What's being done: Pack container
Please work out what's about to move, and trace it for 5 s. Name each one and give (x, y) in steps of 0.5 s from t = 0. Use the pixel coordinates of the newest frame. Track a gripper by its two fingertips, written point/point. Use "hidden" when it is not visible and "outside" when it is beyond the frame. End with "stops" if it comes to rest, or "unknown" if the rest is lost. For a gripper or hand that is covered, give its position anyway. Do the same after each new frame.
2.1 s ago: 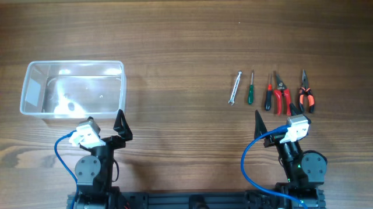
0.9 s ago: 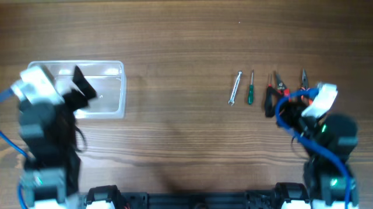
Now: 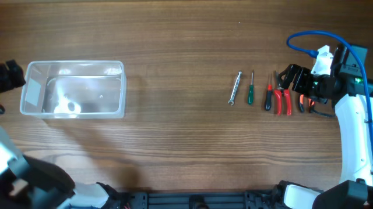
clear plastic container: (74, 89) (74, 89) (74, 89) (80, 88) (112, 79) (144, 71) (174, 74) (182, 80) (170, 74) (170, 86) (171, 90)
robot's left gripper: outside/(21, 71) (15, 83)/(44, 85) (25, 81)/(51, 80) (21, 79)/(41, 78) (36, 84)/(38, 84) (68, 63)/(68, 63) (138, 66)/(139, 66) (143, 81)/(143, 81) (127, 82)/(129, 82) stops
robot's right gripper: (279, 77)/(305, 87) (275, 90)/(300, 102) (275, 93)/(299, 107) (275, 93)/(299, 107) (275, 93)/(299, 107) (276, 87)/(300, 101) (278, 79)/(303, 91) stops

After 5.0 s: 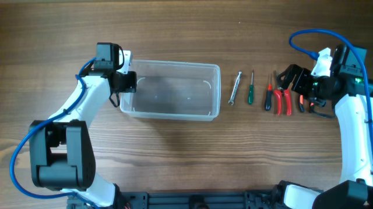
orange and black needle-nose pliers: (306, 93) (306, 93) (306, 93) (306, 93) (306, 93) (306, 93) (306, 93) (306, 93) (293, 16) (154, 82) (153, 81)
robot's left gripper: (129, 81)/(130, 81) (129, 84)/(130, 84) (112, 92)/(137, 91) (59, 55)/(98, 49) (39, 59)/(79, 50) stops
robot's right gripper: (278, 78)/(303, 91) (279, 77)/(303, 90) (279, 77)/(303, 90) (306, 83)/(330, 95) (306, 95)/(328, 104) (296, 100)/(311, 104) (297, 99)/(308, 102) (299, 101)/(301, 101) (278, 28)/(280, 28) (163, 92)/(164, 90) (166, 86)/(166, 84)

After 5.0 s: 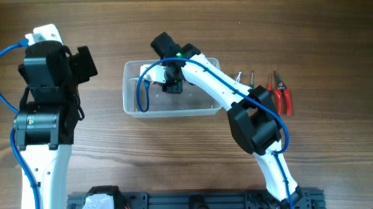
orange and black needle-nose pliers: (153, 81) (157, 81) (160, 82) (162, 82) (162, 82) (162, 82) (162, 82) (162, 82) (162, 82) (162, 82) (161, 78)
red-handled snips: (282, 95) (282, 95) (282, 95) (282, 95) (282, 95) (282, 95) (282, 90) (282, 69) (267, 56) (199, 74) (185, 83)
robot's right gripper: (166, 86)/(166, 84) (168, 83)/(168, 80) (179, 63)/(187, 54) (295, 50)/(319, 54) (274, 102)/(291, 104) (273, 102)/(283, 103) (276, 101)/(278, 101) (276, 101)/(278, 101) (264, 46)/(266, 45) (194, 85)/(195, 84) (193, 85)/(194, 83)

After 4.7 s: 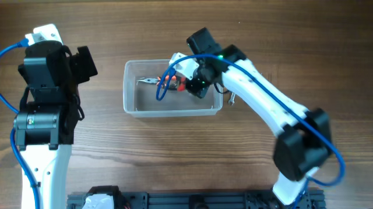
red-handled snips: (184, 87) (187, 80) (188, 80) (189, 80) (189, 80) (189, 80) (189, 80) hidden hidden (189, 80) (189, 80)
black and red screwdriver: (269, 95) (269, 95) (269, 95) (268, 93) (261, 69) (254, 45) (237, 29) (159, 81) (159, 91) stops
robot's right gripper: (188, 86)/(189, 85) (195, 88)/(200, 75) (210, 49)/(235, 30) (264, 87)/(285, 93) (260, 99)/(272, 104) (266, 102)/(268, 102) (226, 42)/(230, 40) (160, 93)/(160, 90) (164, 94)/(164, 90) (171, 68)/(178, 53) (251, 57)/(269, 56)

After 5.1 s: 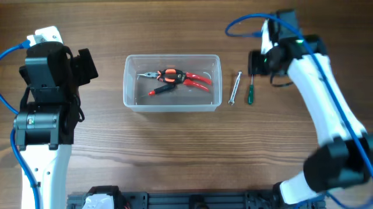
green screwdriver: (251, 89) (251, 89) (249, 88) (258, 80) (241, 82) (217, 87) (193, 92) (188, 93) stops
robot's right gripper: (249, 70)/(265, 70) (243, 96)/(254, 98) (245, 96)/(249, 96) (254, 97)/(258, 98) (198, 49)/(202, 46) (191, 92)/(192, 88) (200, 89)/(202, 81) (233, 43)/(244, 40) (225, 78)/(239, 83) (231, 80)/(242, 86) (238, 84)/(244, 87)

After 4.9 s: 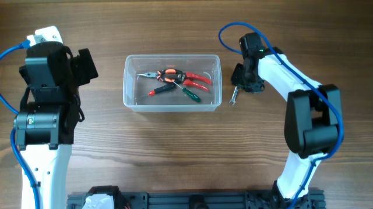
small silver wrench: (237, 88) (241, 90) hidden hidden hidden hidden (173, 97) stops
robot's right gripper: (237, 84)/(246, 88) (241, 87)/(242, 87) (232, 48)/(234, 48) (164, 92)/(164, 90) (165, 105)/(164, 97) (180, 52)/(201, 27) (207, 60)/(235, 34) (229, 39)/(274, 17) (306, 63)/(356, 62) (272, 104)/(305, 104) (264, 108)/(293, 108)

